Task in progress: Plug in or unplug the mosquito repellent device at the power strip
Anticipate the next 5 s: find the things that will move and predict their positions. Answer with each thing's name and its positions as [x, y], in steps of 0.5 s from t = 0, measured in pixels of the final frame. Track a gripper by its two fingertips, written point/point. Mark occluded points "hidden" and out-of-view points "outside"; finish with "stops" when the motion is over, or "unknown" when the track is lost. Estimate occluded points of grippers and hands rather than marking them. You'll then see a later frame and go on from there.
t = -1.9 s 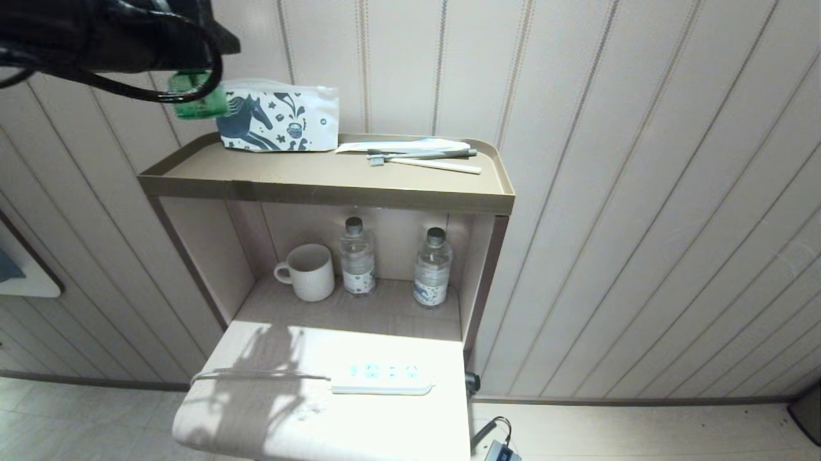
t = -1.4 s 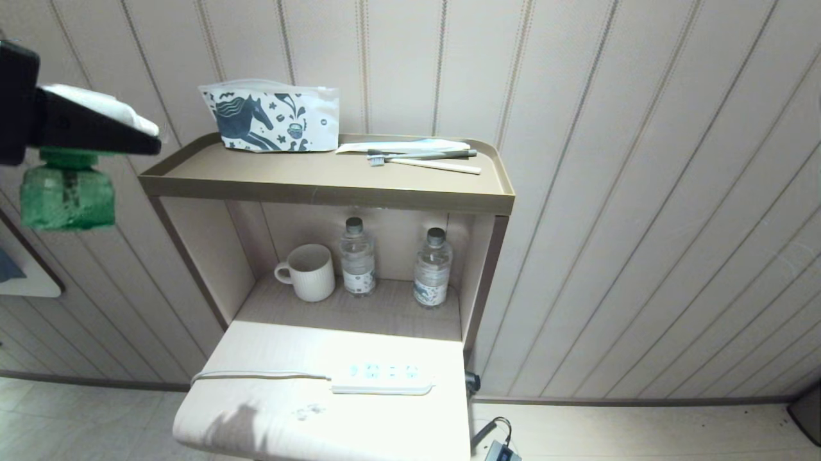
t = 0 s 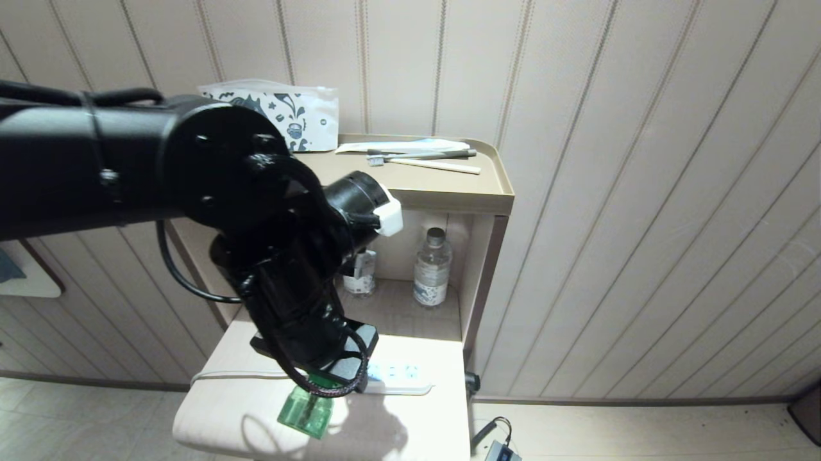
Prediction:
green and white mosquito repellent device: [327, 382] [355, 356] [361, 355] [360, 364] [360, 372] [363, 366] [362, 362] [363, 363] [364, 364] [367, 366] [371, 368]
robot's left gripper: [319, 368]/[361, 386] [364, 335]/[387, 365] [367, 336]/[388, 367] [368, 339]/[385, 373] [380, 364]/[389, 402] [391, 338]/[393, 374] [384, 349]/[386, 382] [380, 351]/[381, 384] [384, 353]/[385, 387] [388, 354]/[388, 388] [394, 359]/[394, 394]

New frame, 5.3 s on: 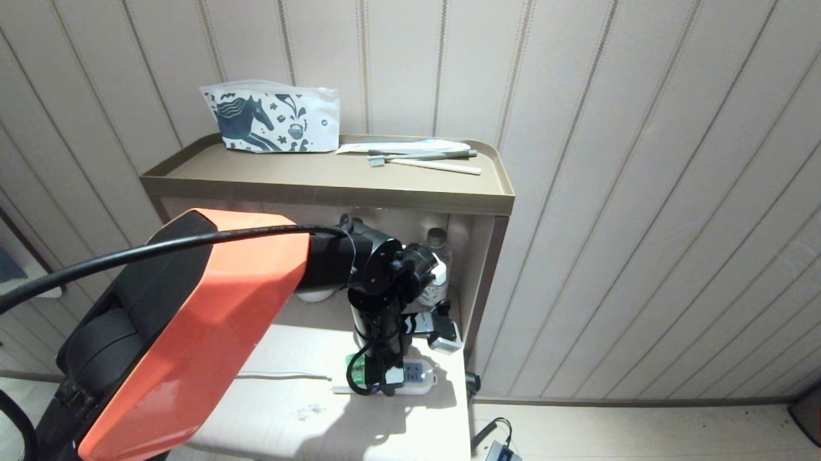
robot's left gripper: [394, 361]/[395, 395] [395, 356]/[396, 389] [393, 353]/[394, 387] [391, 352]/[392, 387] [388, 350]/[390, 383] [382, 354]/[383, 388] [387, 353]/[390, 387] [388, 349]/[391, 382] [385, 348]/[388, 382] [386, 344]/[390, 377] [387, 343]/[392, 376]

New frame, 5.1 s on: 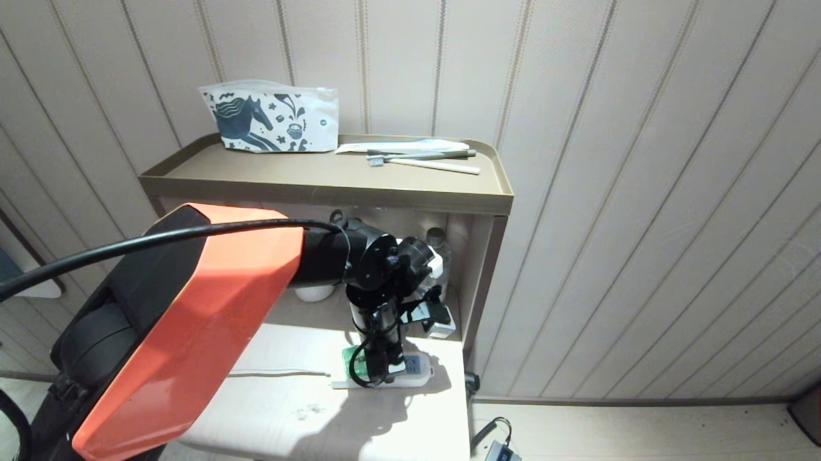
robot's left gripper: [387, 343]/[393, 376] [385, 347]/[391, 379] [384, 352]/[390, 385] [390, 361]/[395, 394] [397, 368]/[402, 401] [390, 365]/[396, 398] [384, 367]/[391, 399] [384, 372]/[391, 404] [385, 374]/[393, 406] [386, 375]/[393, 407] [381, 380]/[389, 412]

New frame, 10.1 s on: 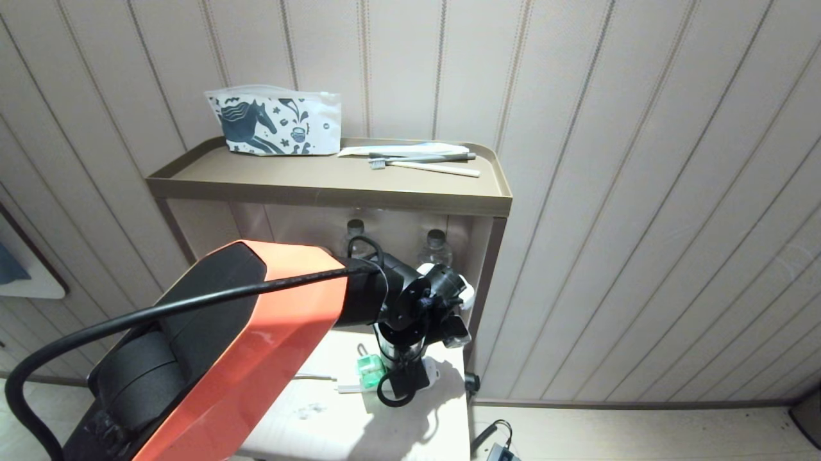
green and white mosquito repellent device: [386, 370] [386, 370] [387, 368] [389, 367] [390, 365] [388, 365] [387, 365] [386, 363] [386, 360] [384, 354] [380, 345]
white power strip: [387, 374] [387, 374] [387, 373] [386, 372] [385, 371] [385, 371] [385, 370] [384, 369] [383, 365] [380, 361] [377, 353]
robot's left gripper: [390, 380]/[398, 413] [390, 380]/[398, 413] [389, 373]/[402, 421] [384, 364]/[402, 418] [377, 358]/[396, 413] [375, 357]/[394, 413] [370, 356]/[389, 412] [370, 357]/[389, 413] [365, 347]/[384, 402] [365, 346]/[385, 400] [366, 336]/[388, 388]

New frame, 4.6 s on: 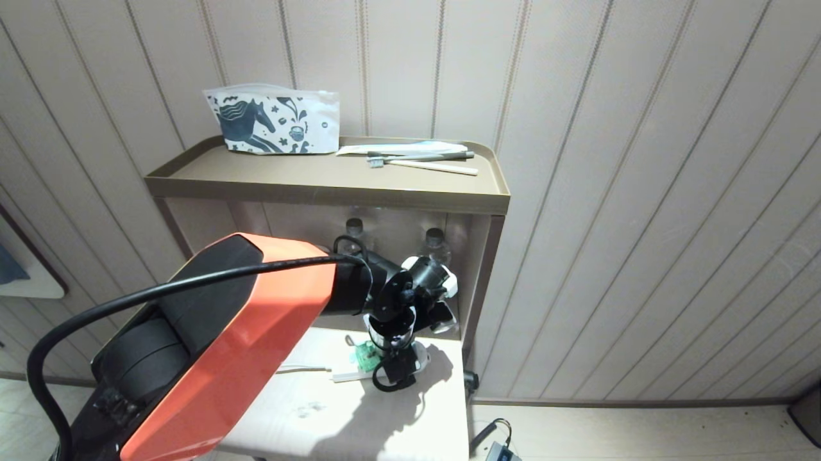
green and white mosquito repellent device: [384, 353] [380, 344] [377, 343] [377, 341] [376, 339] [375, 337] [373, 335] [371, 333] [373, 335] [371, 334] [365, 329]
white power strip: [380, 360] [377, 352] [376, 350] [375, 349] [375, 347] [374, 345] [373, 343] [372, 341] stops
robot's left gripper: [366, 345]/[386, 399] [365, 335]/[387, 386] [370, 329]/[393, 380] [375, 318]/[400, 368] [376, 313]/[402, 362] [376, 317]/[402, 367] [367, 319]/[392, 367] [359, 319]/[385, 365] [367, 326]/[392, 374] [363, 326]/[388, 374] [352, 322]/[380, 367]

